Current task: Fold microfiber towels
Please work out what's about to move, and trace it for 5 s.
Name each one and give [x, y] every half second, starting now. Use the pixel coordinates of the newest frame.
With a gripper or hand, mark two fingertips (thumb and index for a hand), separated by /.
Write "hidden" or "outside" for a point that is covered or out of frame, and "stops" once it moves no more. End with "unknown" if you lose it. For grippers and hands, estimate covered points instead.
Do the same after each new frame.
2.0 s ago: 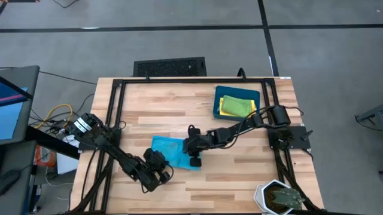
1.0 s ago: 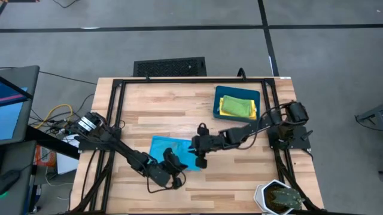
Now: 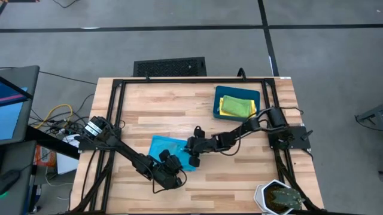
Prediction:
blue microfiber towel: [173, 153] [174, 154] [176, 155] [177, 156] stops
robot's left gripper: [182, 168]/[182, 168] [181, 169]/[181, 169] [181, 168]/[181, 168] [183, 164]/[183, 164] [189, 162]/[189, 162] [187, 163]/[187, 163] [182, 160]/[182, 160] [165, 156]/[165, 156] [153, 155]/[157, 157] [149, 158]/[155, 161] [153, 158]/[155, 158]
robot's right gripper: [184, 151]/[185, 147] [182, 146]/[183, 142] [190, 167]/[191, 164] [190, 170]/[191, 166] [193, 178]/[194, 174] [194, 180]/[195, 176] [189, 159]/[190, 155] [188, 157]/[189, 153] [185, 154]/[186, 149] [186, 155]/[187, 151] [189, 163]/[189, 158]

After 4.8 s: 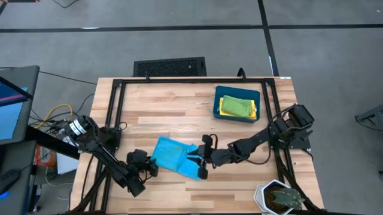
blue microfiber towel: [178, 158] [181, 159] [188, 160] [192, 160] [194, 162] [194, 162] [193, 161] [194, 166] stops
robot's left gripper: [151, 157]/[156, 159] [155, 160]/[155, 160] [177, 161]/[177, 161] [194, 161]/[194, 161] [197, 168]/[198, 169] [198, 173]/[201, 177] [182, 165]/[184, 168] [183, 161]/[185, 164] [185, 169]/[187, 172] [186, 172]/[188, 175] [188, 172]/[189, 175]
robot's right gripper: [187, 158]/[187, 154] [196, 159]/[197, 155] [206, 152]/[207, 148] [207, 153]/[208, 149] [207, 154]/[208, 149] [207, 157]/[208, 153] [197, 176]/[198, 172] [192, 185]/[192, 181] [201, 163]/[203, 160] [204, 167]/[207, 164] [207, 176]/[214, 173]

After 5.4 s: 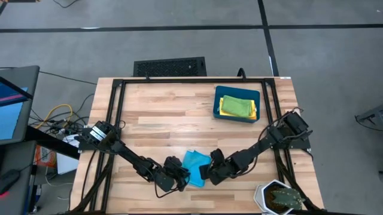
blue microfiber towel: [195, 168] [194, 168] [197, 156] [223, 111] [236, 91] [238, 97] [236, 101] [236, 104] stops
robot's left gripper: [188, 172]/[190, 175] [189, 172]/[190, 175] [190, 175]/[191, 179] [183, 158]/[184, 161] [179, 153]/[180, 157] stops
robot's right gripper: [204, 171]/[212, 169] [201, 169]/[208, 168] [207, 159]/[207, 159] [220, 115]/[220, 115] [238, 89]/[238, 89] [239, 92]/[240, 92] [236, 107]/[238, 108] [233, 114]/[241, 116] [241, 100]/[248, 103] [235, 112]/[240, 114] [228, 102]/[233, 102]

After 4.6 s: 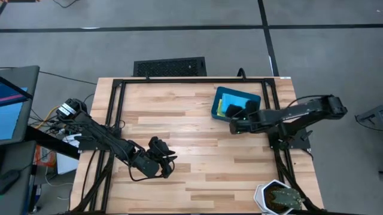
robot's left gripper: [175, 153]/[177, 156] [176, 152]/[178, 156] [175, 150]/[177, 153] [179, 145]/[178, 149] [161, 119]/[160, 123] [148, 109]/[146, 112] [155, 118]/[153, 121] [155, 130]/[153, 133] [151, 122]/[151, 124] [149, 127]/[149, 130] [149, 128]/[149, 131]
robot's right gripper: [234, 107]/[240, 109] [225, 105]/[229, 105] [228, 99]/[233, 99] [255, 94]/[259, 91] [250, 111]/[252, 109] [266, 99]/[267, 97] [245, 118]/[245, 118] [246, 110]/[246, 110] stops

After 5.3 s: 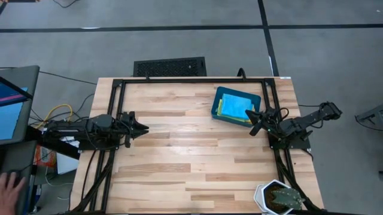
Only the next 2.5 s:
human hand: [0, 188]/[4, 174] [0, 186]/[7, 173] [0, 188]/[6, 176] [0, 189]/[6, 177] [0, 190]/[8, 179] [0, 191]/[9, 180]

